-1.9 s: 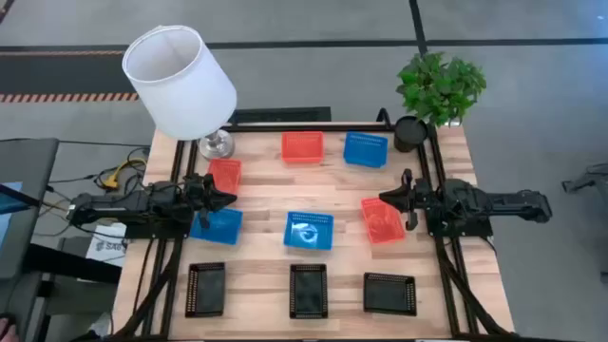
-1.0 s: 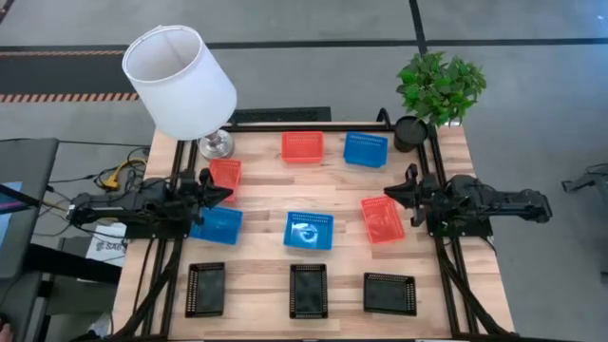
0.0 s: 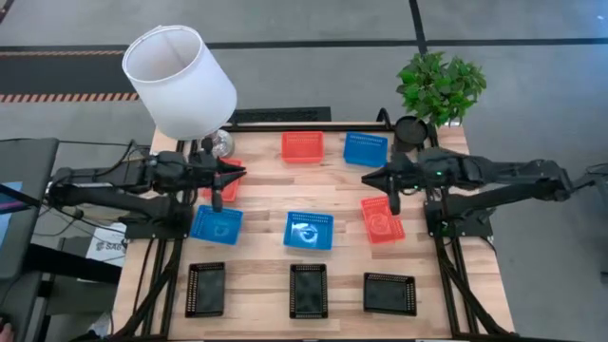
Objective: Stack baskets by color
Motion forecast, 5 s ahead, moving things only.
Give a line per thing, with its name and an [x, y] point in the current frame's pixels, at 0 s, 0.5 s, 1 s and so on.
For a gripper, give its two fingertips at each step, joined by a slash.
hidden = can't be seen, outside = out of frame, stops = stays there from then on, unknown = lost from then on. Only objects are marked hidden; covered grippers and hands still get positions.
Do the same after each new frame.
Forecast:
red plastic basket: [383, 219] [383, 219] [383, 219] [384, 219] [378, 218] [365, 203] [341, 167] [321, 144] [310, 142] stops
robot's left gripper: [247, 169]/[248, 172] [246, 164]/[252, 176] [246, 165]/[253, 178] [246, 165]/[253, 178] [245, 166]/[252, 179] [243, 169]/[250, 182] [243, 172]/[250, 184] [235, 174]/[244, 183] stops
robot's right gripper: [360, 181]/[361, 177] [379, 190]/[385, 185] [392, 205]/[408, 200] [389, 215]/[404, 211] [395, 213]/[396, 213] [375, 190]/[375, 190] [346, 150]/[346, 150] [321, 130]/[321, 129] [305, 130]/[305, 129] stops

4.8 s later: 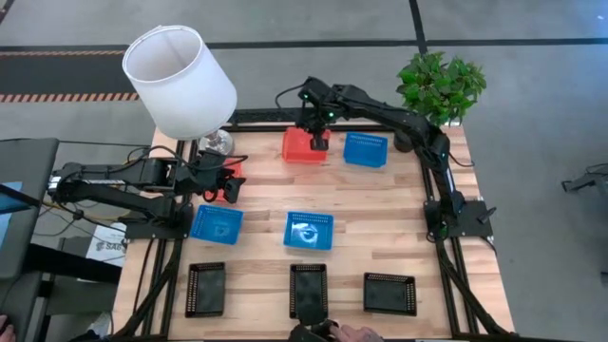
red plastic basket: [307, 143] [305, 144] [305, 144] [305, 144] [305, 144] [304, 144] [302, 145] [305, 150] [308, 155] stops
robot's left gripper: [235, 172]/[245, 179] [235, 172]/[245, 179] [235, 172]/[245, 179] [235, 172]/[245, 180] [235, 172]/[245, 180] [235, 171]/[245, 181] [236, 173]/[245, 182] [236, 173]/[245, 182] [236, 173]/[245, 183] [236, 172]/[245, 183] [255, 179]/[261, 192]
robot's right gripper: [304, 131]/[304, 130] [306, 134]/[306, 128] [311, 138]/[312, 133] [321, 135]/[325, 131] [323, 134]/[331, 129] [319, 138]/[329, 134] [320, 140]/[325, 137] [322, 136]/[323, 136] [327, 146]/[327, 146] [322, 147]/[330, 146] [311, 164]/[317, 158]

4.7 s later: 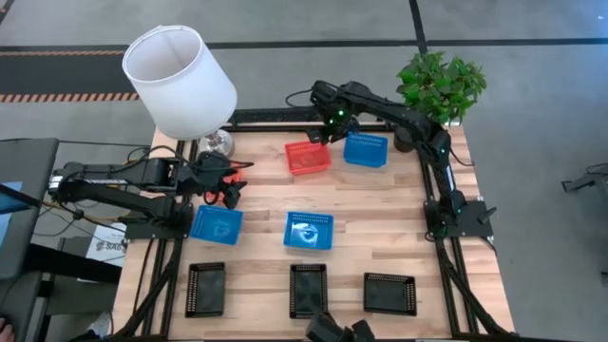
blue plastic basket: [217, 224] [217, 224] [217, 224] [217, 224] [217, 224] [217, 224] [217, 224] [217, 224] [217, 224] [217, 223] [235, 219]
robot's left gripper: [239, 172]/[248, 183] [257, 180]/[262, 192] [257, 185]/[257, 186] [255, 186]/[255, 187] [250, 197]/[251, 200] [225, 217]/[224, 223] [218, 238]/[216, 245] [218, 237]/[216, 244] [220, 237]/[219, 244] [222, 242]/[222, 242] [238, 238]/[238, 238]
robot's right gripper: [320, 146]/[330, 144] [301, 179]/[302, 177] [302, 172]/[302, 172] [304, 173]/[304, 173] [328, 194]/[328, 194] [338, 212]/[338, 212] [338, 216]/[338, 215] [338, 215]/[338, 215] [337, 215]/[338, 215] [340, 215]/[340, 215] [353, 213]/[353, 213]

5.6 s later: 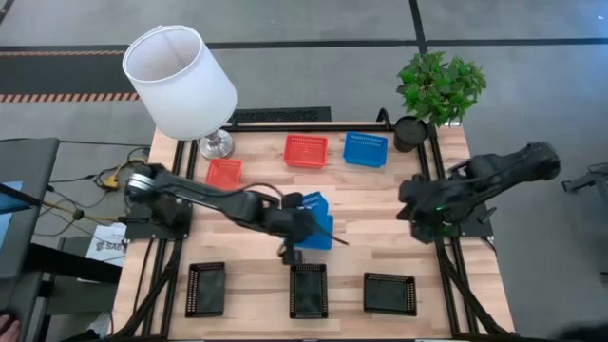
blue plastic basket: [309, 231] [309, 231] [303, 223] stops
robot's left gripper: [310, 234]/[310, 234] [312, 240]/[312, 240] [306, 237]/[306, 237] [307, 236]/[307, 236] [307, 232]/[308, 238] [316, 224]/[316, 240] [307, 206]/[307, 225] [271, 206]/[271, 225] [226, 249]/[224, 268] [215, 253]/[215, 270] [214, 257]/[214, 271]
robot's right gripper: [397, 218]/[397, 218] [411, 199]/[411, 198] [412, 194]/[412, 194] [411, 195]/[411, 194] [411, 195]/[411, 194] [411, 195]/[411, 194] [409, 195]/[409, 195] [385, 206]/[385, 206] [369, 233]/[369, 232] stops

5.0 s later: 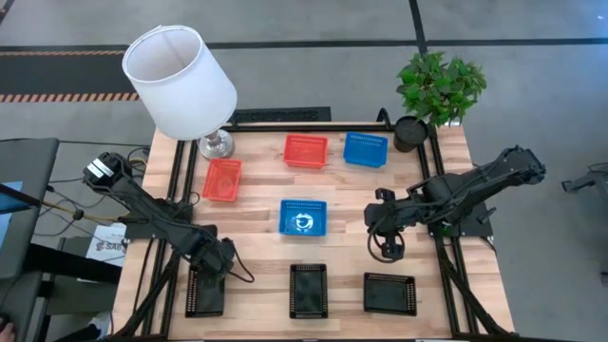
black plastic basket: [205, 290] [228, 289] [251, 287] [294, 282] [302, 286] stops
robot's left gripper: [214, 257]/[214, 271] [211, 268]/[211, 268] [237, 270]/[237, 270] [294, 256]/[294, 256] [309, 262]/[309, 262] [307, 262]/[307, 262] [302, 261]/[302, 261] [302, 261]/[301, 264] [308, 258]/[306, 267] [311, 265]/[311, 265] [305, 266]/[305, 266]
robot's right gripper: [368, 233]/[368, 232] [368, 233]/[368, 232] [368, 233]/[368, 232] [373, 232]/[373, 231] [394, 242]/[393, 241] [409, 241]/[409, 241] stops

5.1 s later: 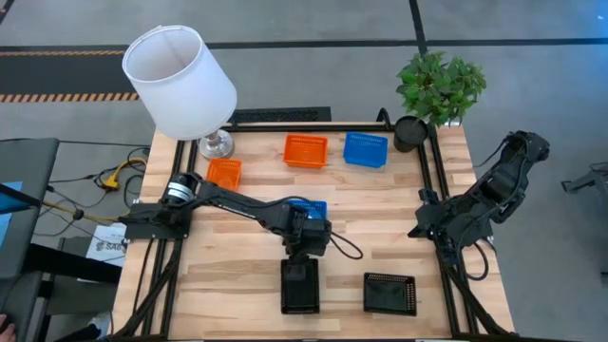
black plastic basket: [389, 294] [389, 294] [389, 294] [389, 294] [389, 294] [389, 294] [389, 294] [389, 294] [388, 293] [361, 280] [325, 262]
robot's left gripper: [304, 266]/[304, 266] [310, 262]/[310, 262] [310, 263]/[310, 263] [312, 268]/[312, 268] [312, 244]/[312, 244] [278, 242]/[278, 242] [284, 227]/[284, 227] [286, 217]/[286, 222] [286, 218]/[286, 222] [277, 216]/[276, 220] [275, 211]/[275, 216]
robot's right gripper: [410, 238]/[410, 237] [409, 238]/[408, 238] [407, 239]/[407, 238] [407, 239]/[406, 239] [401, 243]/[401, 242] [388, 251]/[388, 244] [391, 271]/[392, 258] [391, 280]/[392, 269] [389, 281]/[389, 273] [368, 269]/[369, 268] [329, 269]/[329, 269]

